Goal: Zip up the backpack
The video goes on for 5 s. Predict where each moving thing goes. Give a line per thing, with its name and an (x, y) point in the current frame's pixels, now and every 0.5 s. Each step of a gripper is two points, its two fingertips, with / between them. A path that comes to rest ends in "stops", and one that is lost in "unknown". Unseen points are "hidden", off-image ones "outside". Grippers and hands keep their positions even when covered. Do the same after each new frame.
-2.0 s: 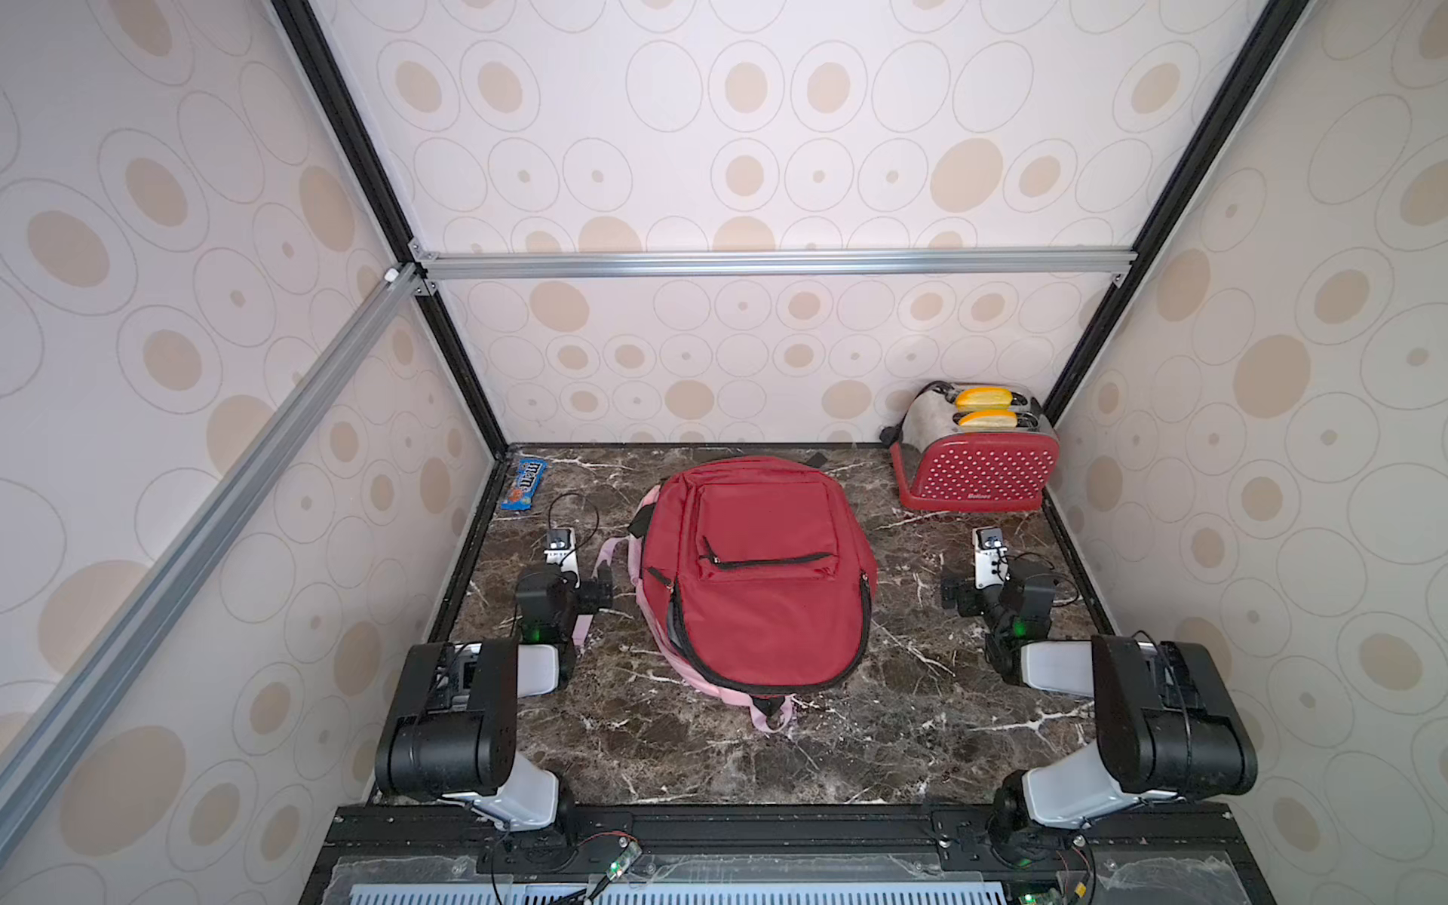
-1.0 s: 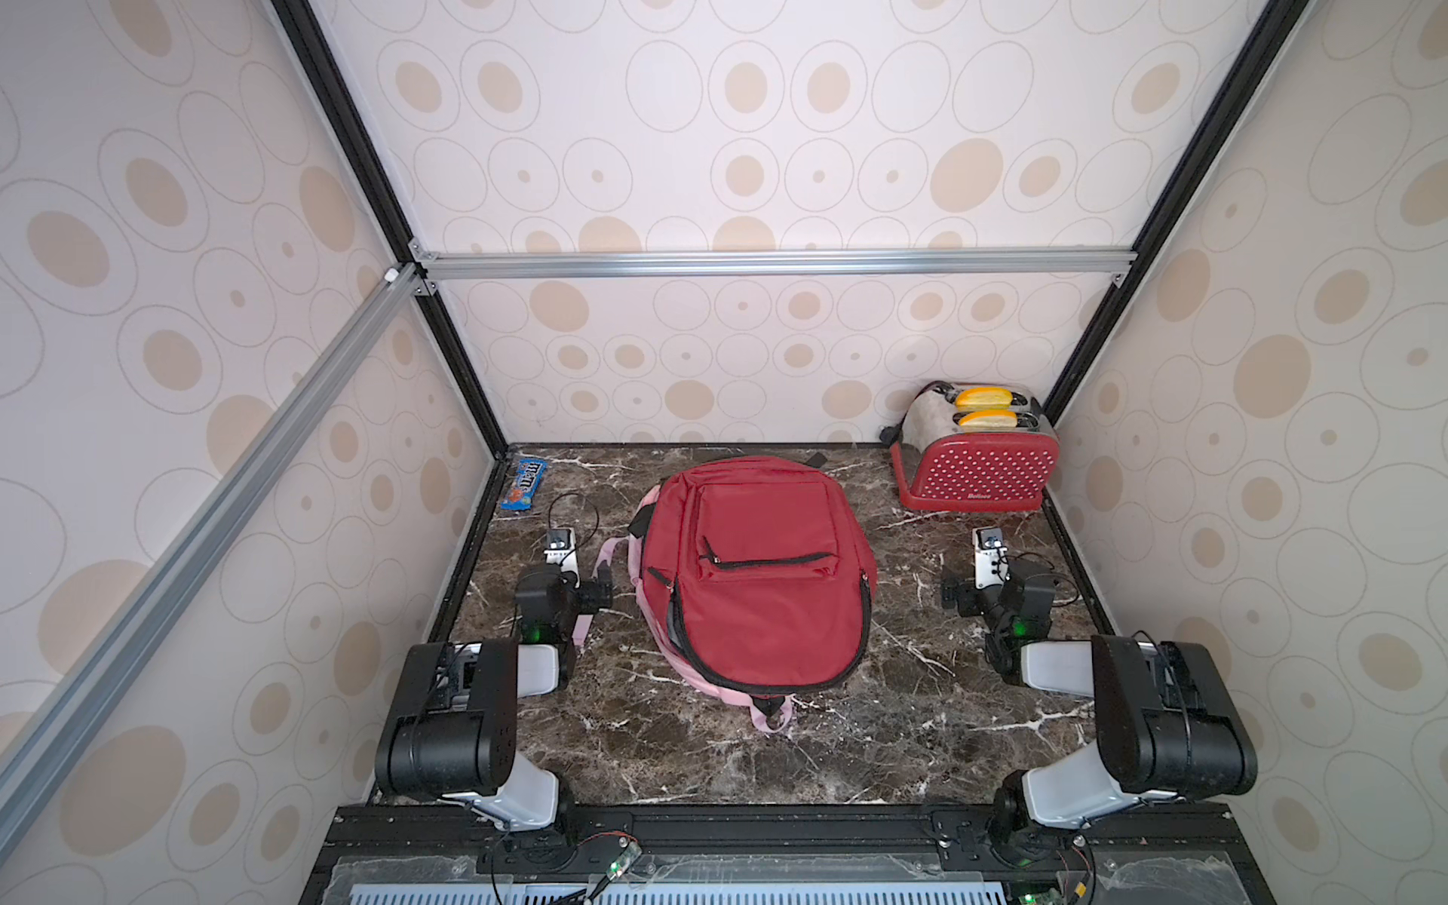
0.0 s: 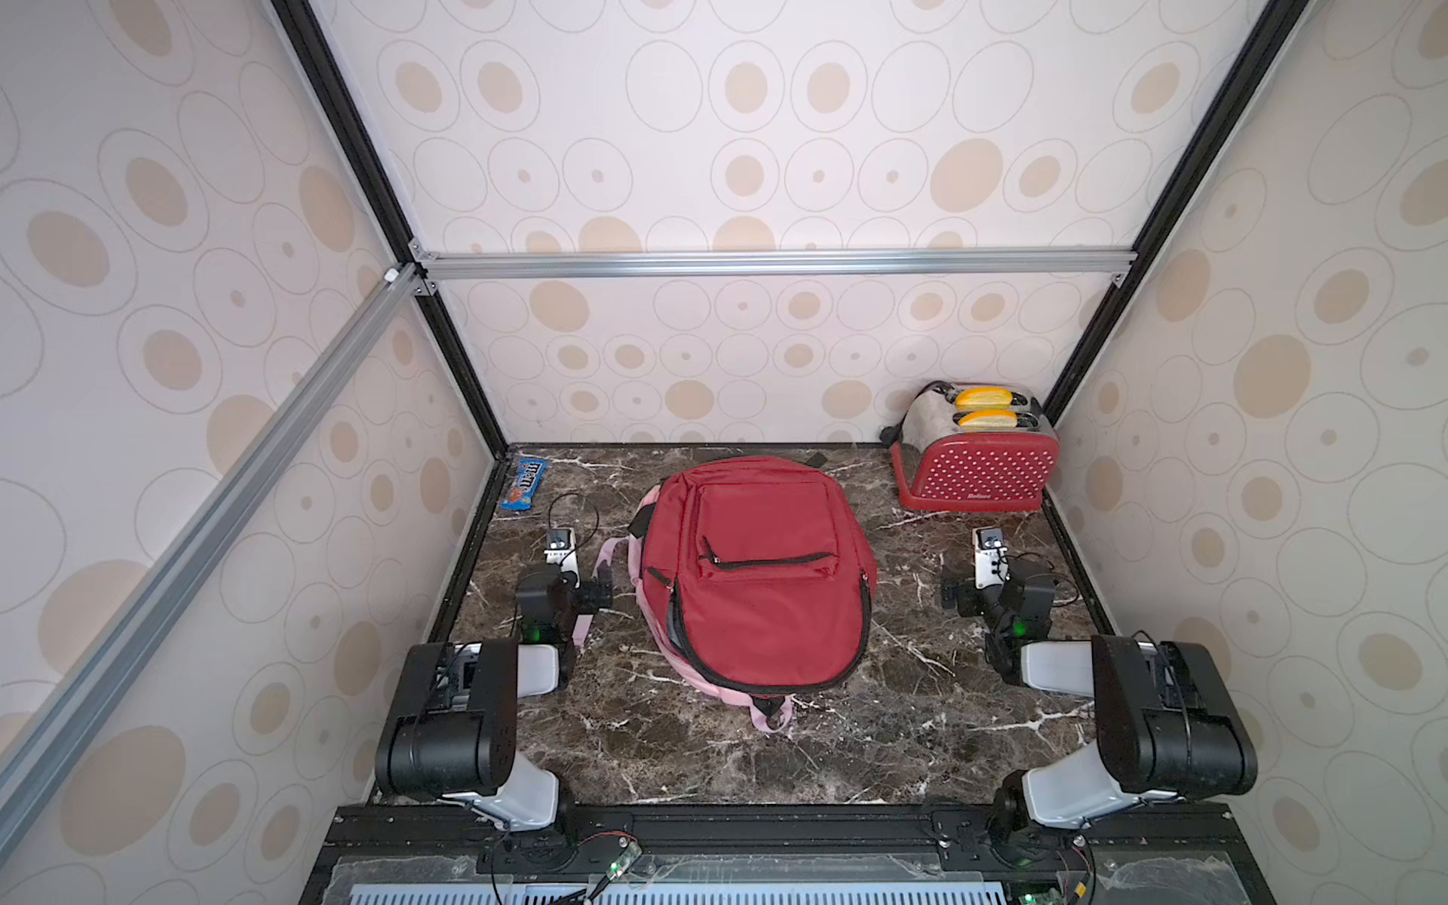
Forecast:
left gripper: (606, 570)/(606, 604) (599, 541)/(600, 575) (592, 517)/(596, 553) (588, 509)/(601, 555) (632, 525)/(645, 574) (756, 534)/(756, 579) (717, 527)/(717, 572) (688, 531)/(693, 573) (659, 535)/(669, 574) (655, 553)/(665, 585) (650, 534)/(661, 560)
right gripper: (946, 575)/(946, 606) (965, 547)/(963, 580) (984, 526)/(981, 562) (1005, 532)/(997, 578) (974, 536)/(965, 586) (844, 516)/(839, 559) (903, 486)/(901, 532) (900, 491)/(899, 535) (897, 496)/(897, 538) (912, 524)/(912, 564) (904, 517)/(904, 553)

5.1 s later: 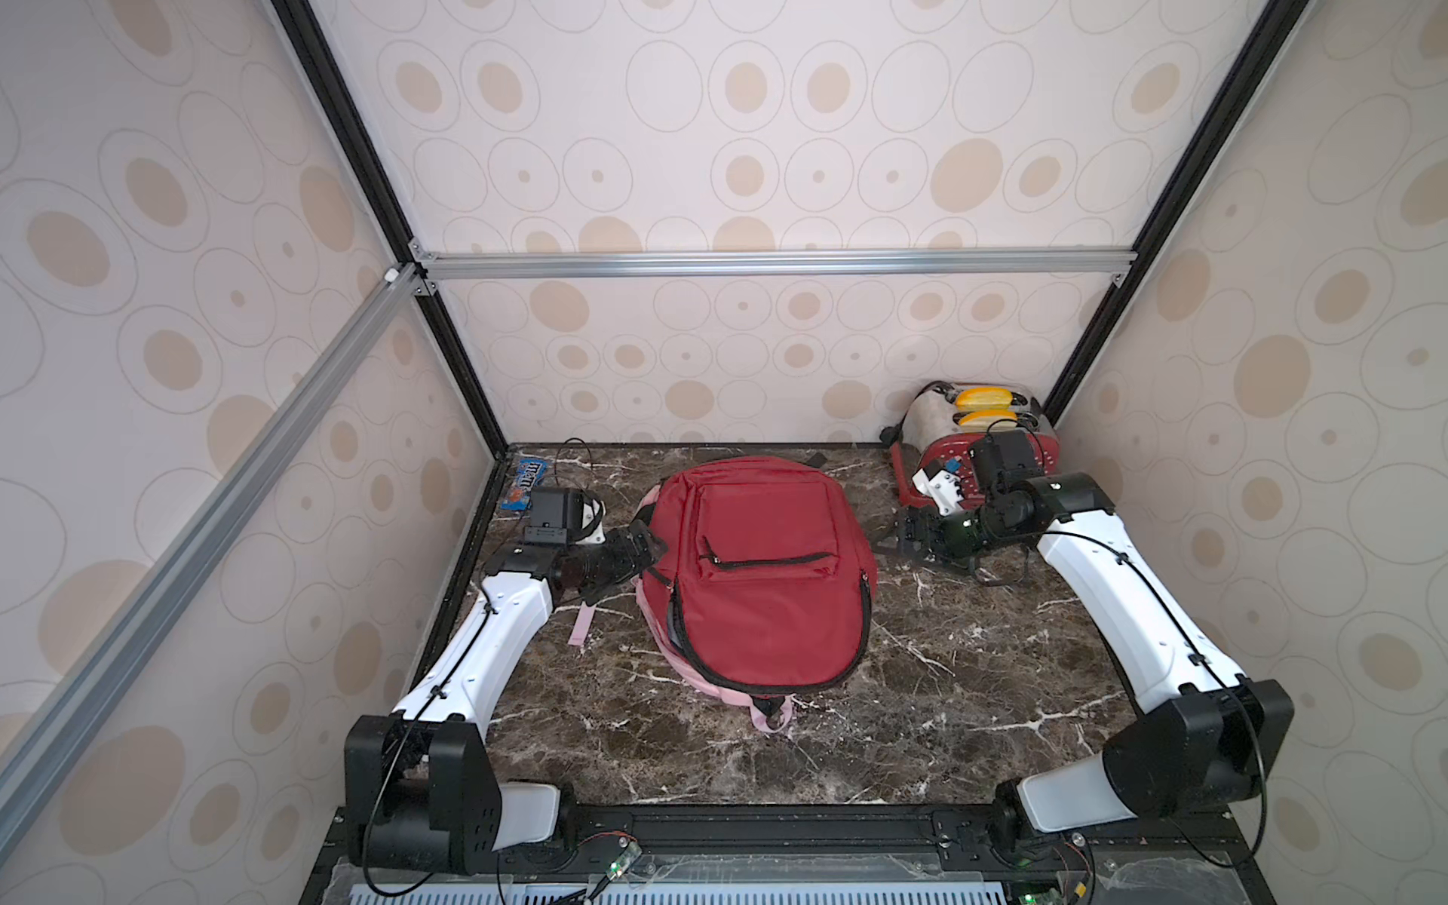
left gripper: (649, 532)/(661, 557) (649, 543)/(658, 566) (647, 559)/(656, 577) (664, 556)/(669, 571) (680, 552)/(682, 566) (681, 564)/(682, 576) (680, 571)/(680, 582) (678, 575)/(678, 587) (678, 579)/(678, 590) (688, 574)/(688, 586) (693, 572)/(693, 584)
right gripper: (903, 516)/(903, 552) (885, 518)/(885, 548) (882, 532)/(882, 557) (874, 540)/(875, 561) (865, 549)/(867, 565) (863, 552)/(865, 566) (823, 549)/(827, 562) (770, 546)/(777, 558) (722, 543)/(731, 554) (708, 544)/(717, 555) (706, 550)/(715, 559)

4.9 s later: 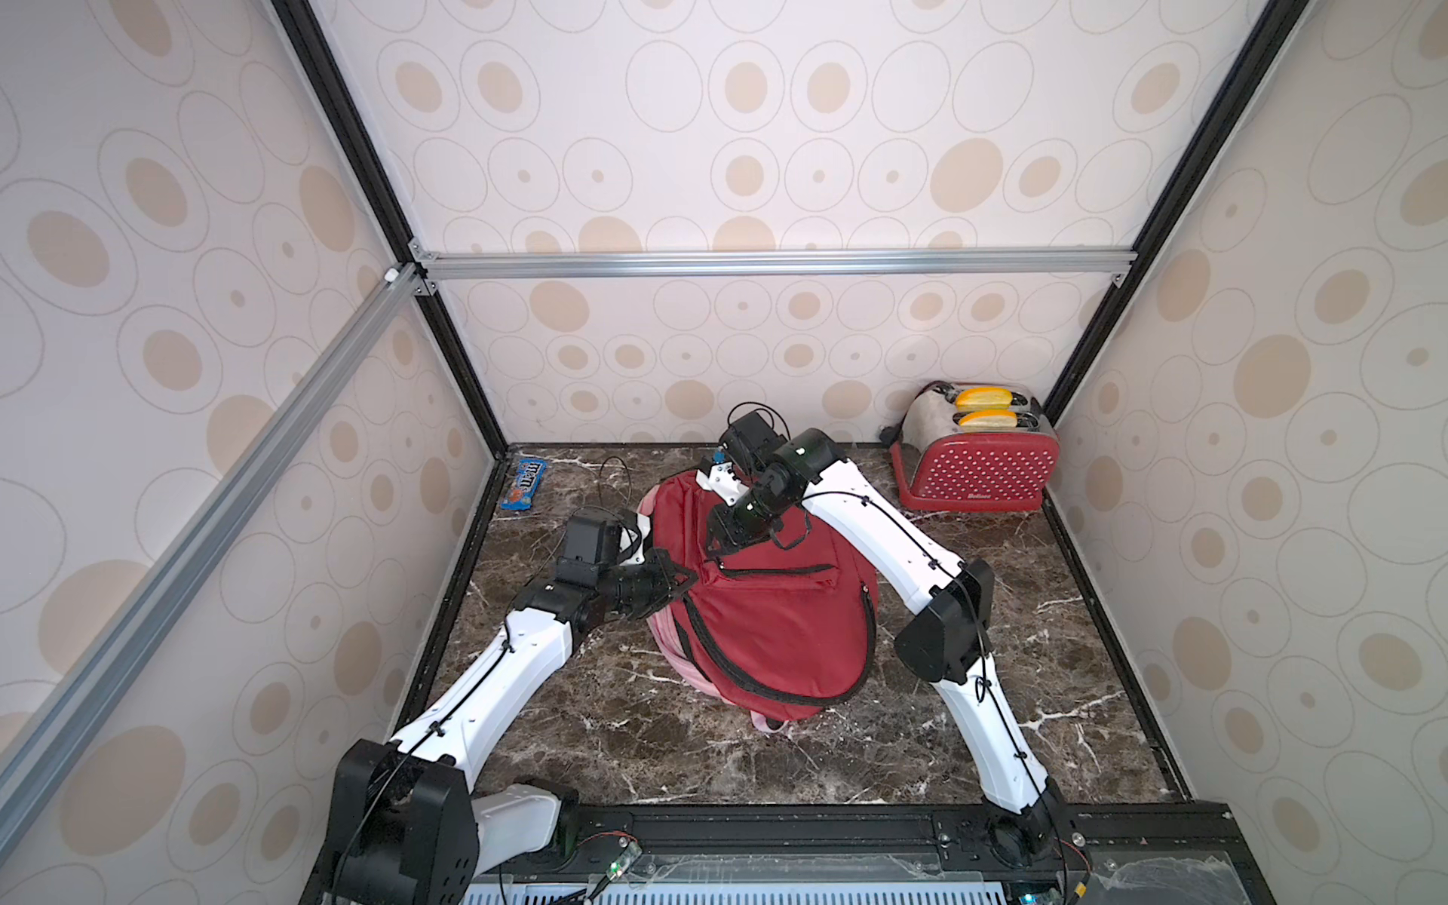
right gripper: (706, 550)/(715, 559) (708, 554)/(715, 561) (713, 559)/(720, 566) (729, 559)/(736, 564) (734, 564)/(741, 568) (732, 572)/(739, 577) (733, 580)/(740, 585) (742, 587)/(749, 591) (779, 585)/(786, 589) (822, 580)/(828, 585) (845, 570)/(853, 576)

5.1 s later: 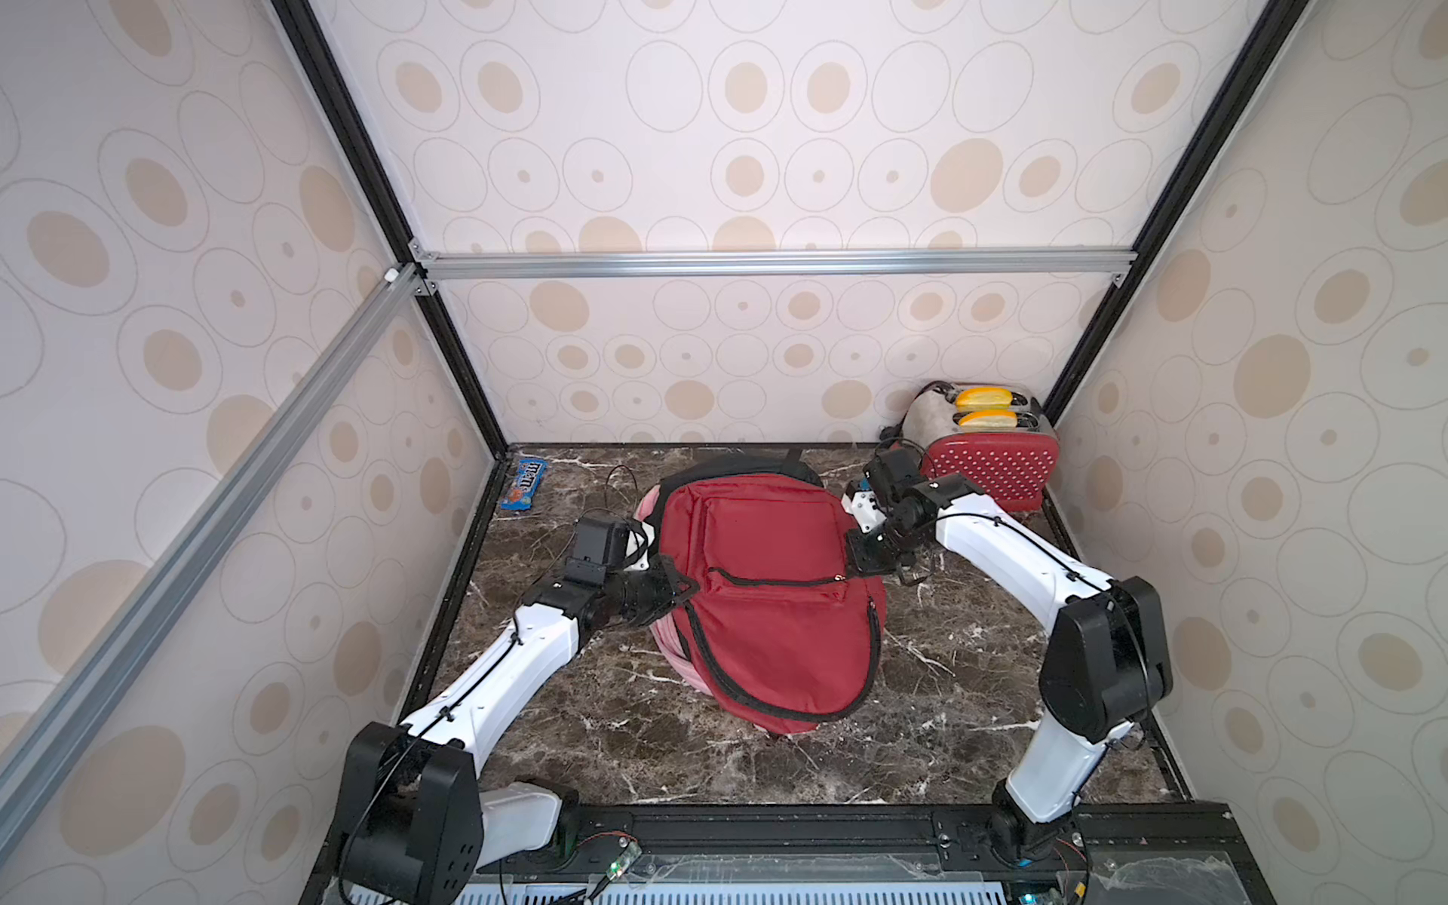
red backpack: (774, 597) (743, 581) (701, 580) (692, 591) (692, 591) (692, 593) (712, 585) (731, 577) stops
black backpack: (756, 577) (756, 577) (756, 577) (756, 577) (756, 577) (794, 554) (771, 546) (749, 538) (762, 608) stops
left gripper: (695, 586)/(695, 595) (664, 565)/(664, 576) (621, 566)/(621, 577) (616, 575)/(616, 586) (618, 577)/(618, 588) (618, 575)/(618, 586) (639, 571)/(639, 584) (661, 568)/(661, 581) (650, 572)/(651, 590) (636, 553)/(641, 575) (649, 549)/(656, 571)
right gripper: (848, 568)/(858, 575) (868, 505)/(875, 524) (853, 511)/(859, 529) (832, 519)/(836, 538) (828, 525)/(833, 536) (869, 491)/(871, 502) (847, 476)/(850, 486) (826, 462)/(828, 471) (860, 557)/(862, 566) stops

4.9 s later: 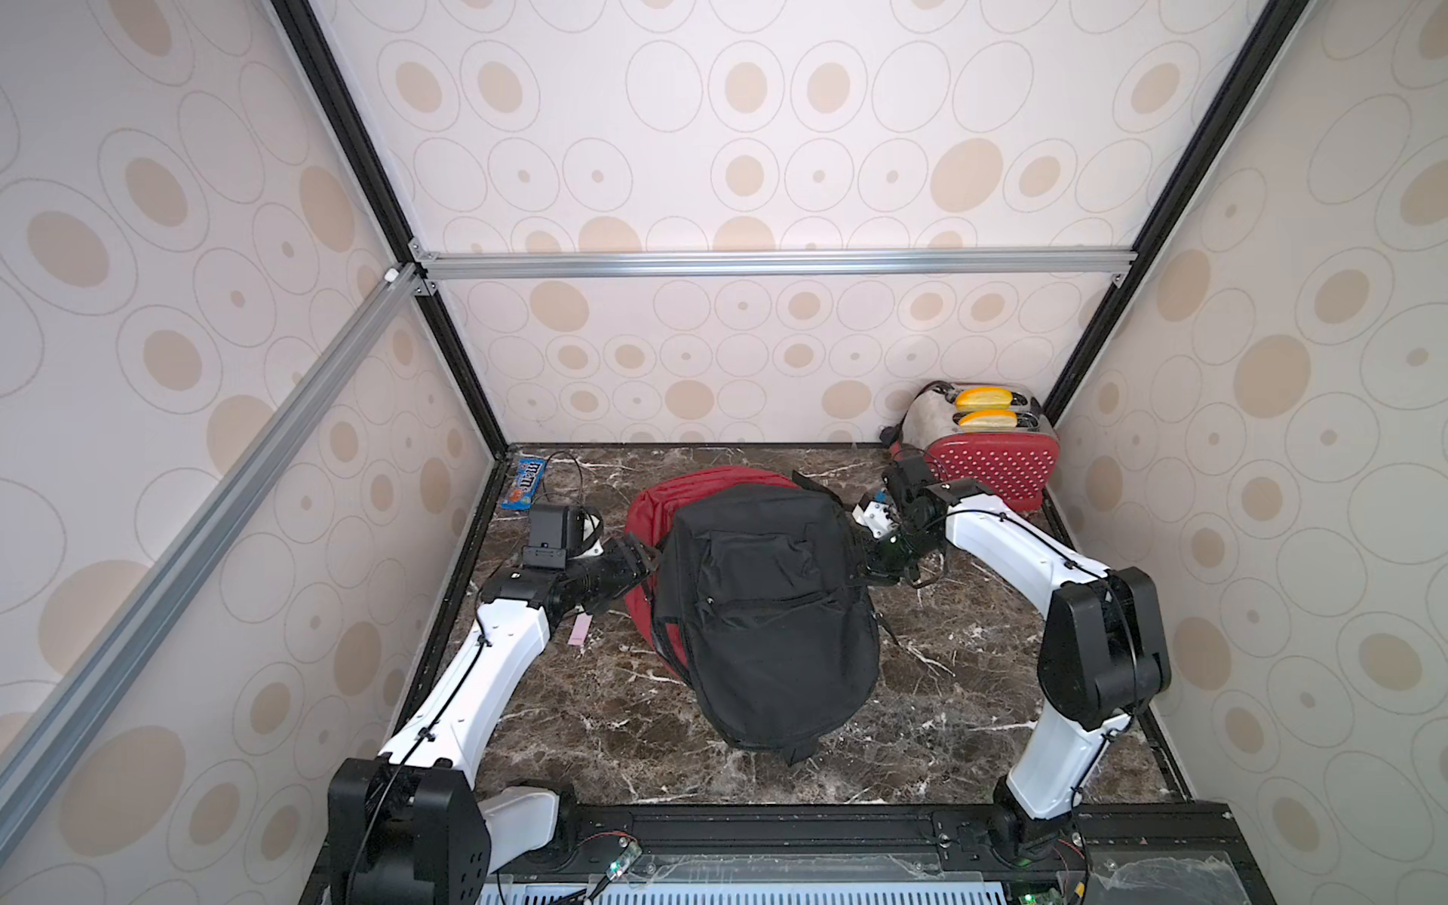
left gripper: (645, 545)/(652, 568) (668, 562)/(673, 585) (677, 586)/(677, 600) stops
right gripper: (862, 566)/(864, 575) (862, 566)/(864, 575) (860, 559)/(864, 572) (858, 531)/(862, 550) (801, 512)/(817, 542) (744, 563)/(763, 586) (733, 581)/(753, 604) (717, 595)/(733, 613) (714, 595)/(728, 612) (718, 598)/(728, 611) (726, 603)/(733, 612)

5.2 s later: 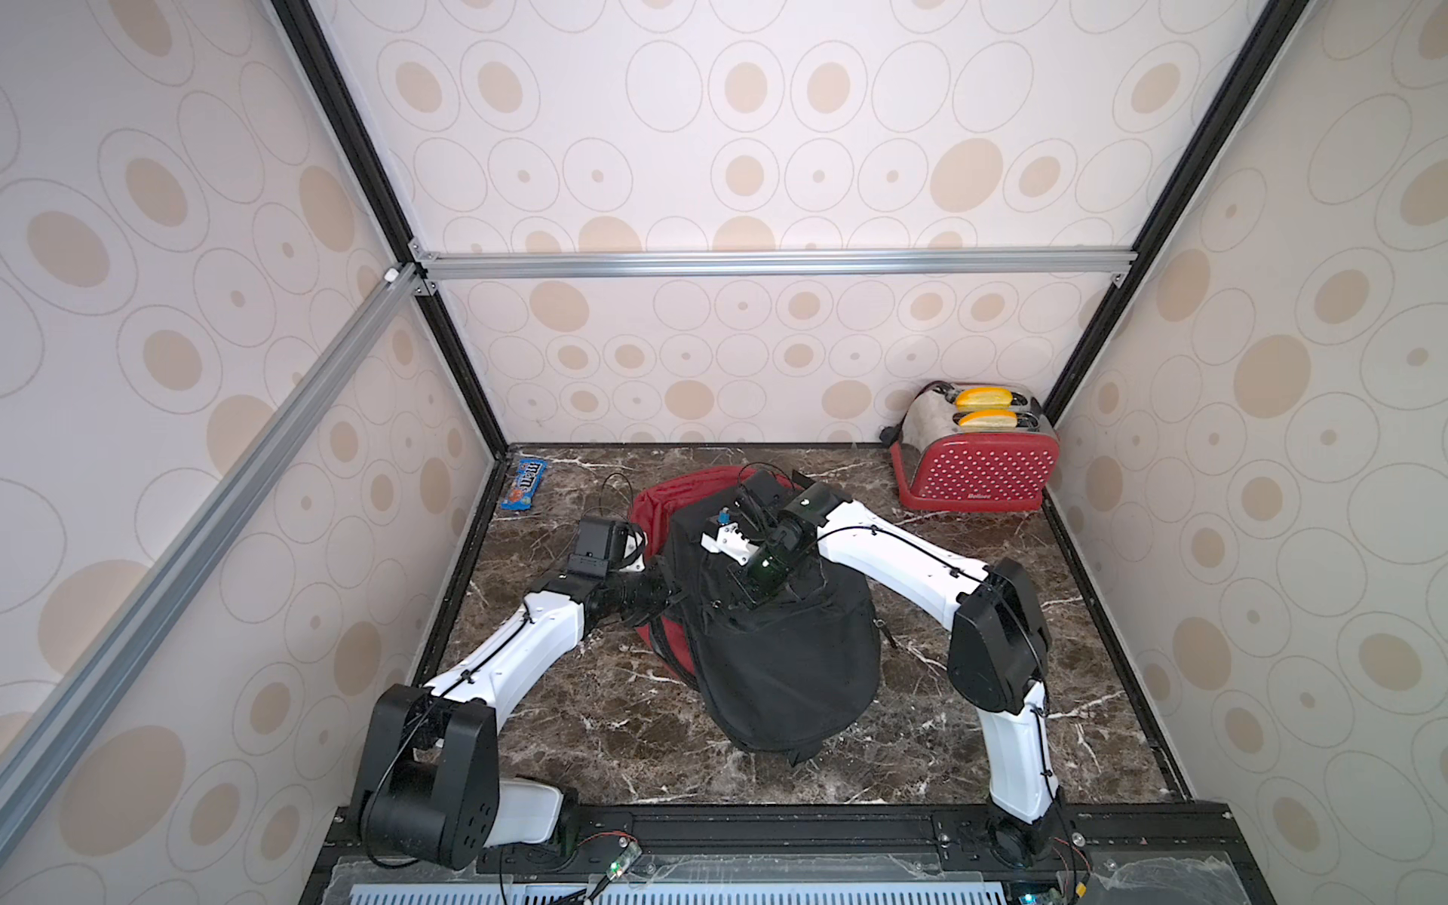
right gripper: (728, 604)/(735, 613) (738, 591)/(744, 597) (738, 593)/(744, 600) (735, 590)/(742, 597) (733, 587)/(740, 594) (734, 585)/(741, 592) (739, 589)/(746, 595) (747, 591)/(754, 595) (754, 592)/(761, 596) (770, 594)/(777, 598) (792, 595)/(799, 600)

